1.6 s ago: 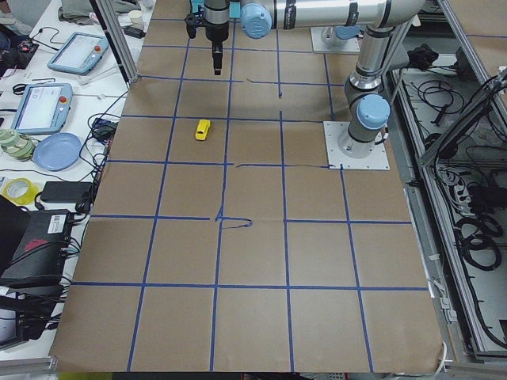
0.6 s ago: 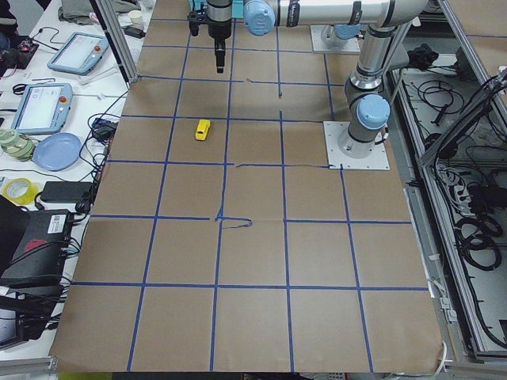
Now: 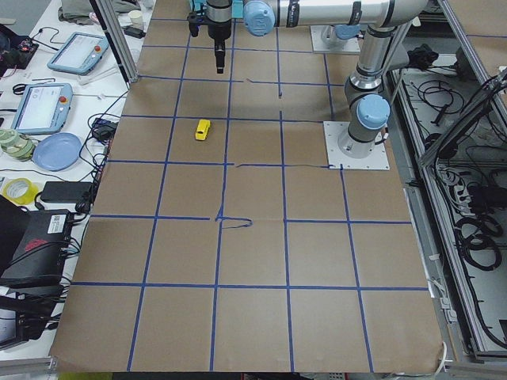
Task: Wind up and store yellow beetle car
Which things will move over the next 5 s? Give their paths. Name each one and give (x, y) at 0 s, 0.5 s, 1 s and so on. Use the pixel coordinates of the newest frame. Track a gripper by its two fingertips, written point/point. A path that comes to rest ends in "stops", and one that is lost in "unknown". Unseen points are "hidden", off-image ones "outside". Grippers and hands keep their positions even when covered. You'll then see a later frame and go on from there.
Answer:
robot's left gripper: (221, 73)/(220, 57) (221, 74)/(220, 57) (221, 74)/(220, 57) (221, 74)/(220, 57) (219, 77)/(218, 60) (221, 90)/(208, 77) (220, 111)/(199, 105) (215, 117)/(195, 114) (215, 125)/(196, 122) (212, 128)/(195, 126) (206, 127)/(197, 126)

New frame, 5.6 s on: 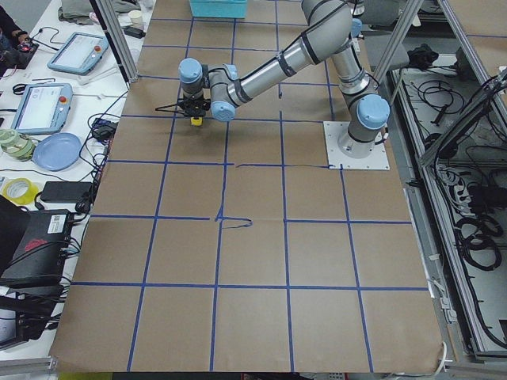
yellow toy beetle car: (197, 116) (197, 117) (196, 118) (196, 120) (195, 126) (194, 133) (193, 139) (192, 146) (192, 148) (198, 122) (204, 95)
robot's left gripper: (202, 112)/(192, 112) (203, 110)/(194, 111) (203, 114)/(194, 113) (201, 119)/(192, 118) (200, 125)/(191, 124) (200, 132)/(190, 131) (199, 138)/(190, 137) (199, 146)/(189, 145) (198, 147)/(189, 146) (199, 140)/(182, 137) (195, 123)/(177, 115)

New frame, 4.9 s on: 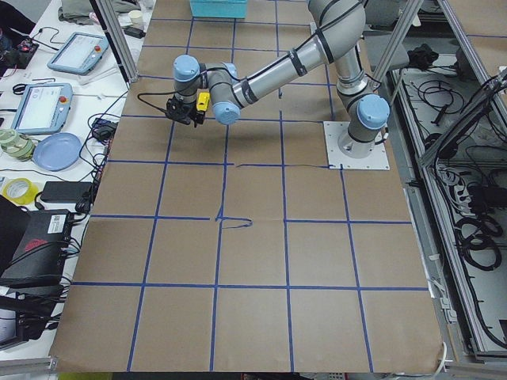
yellow toy beetle car: (203, 101) (209, 74) (215, 47) (220, 24) hidden hidden hidden hidden hidden hidden hidden
robot's left gripper: (195, 125)/(177, 119) (197, 117)/(183, 103) (211, 96)/(203, 80) (222, 92)/(219, 79) (225, 78)/(226, 63) (234, 75)/(234, 58) (241, 75)/(241, 59) (242, 74)/(243, 58) (241, 75)/(241, 59) stops
robot's right gripper: outside outside outside outside outside outside outside (211, 1)/outside (212, 16)/(227, 15) (215, 19)/(229, 18) (216, 21)/(228, 20)

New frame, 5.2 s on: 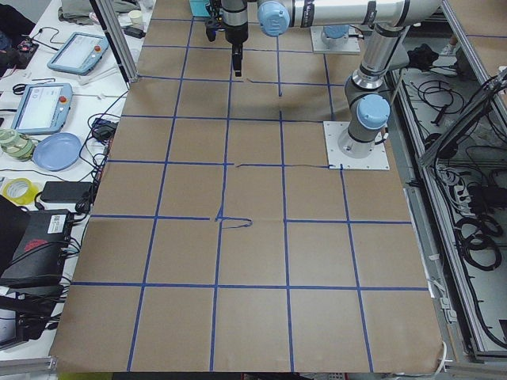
robot's right gripper: (217, 22)/(225, 21) (216, 18)/(223, 18) (215, 5)/(222, 4) outside outside outside outside outside outside outside outside

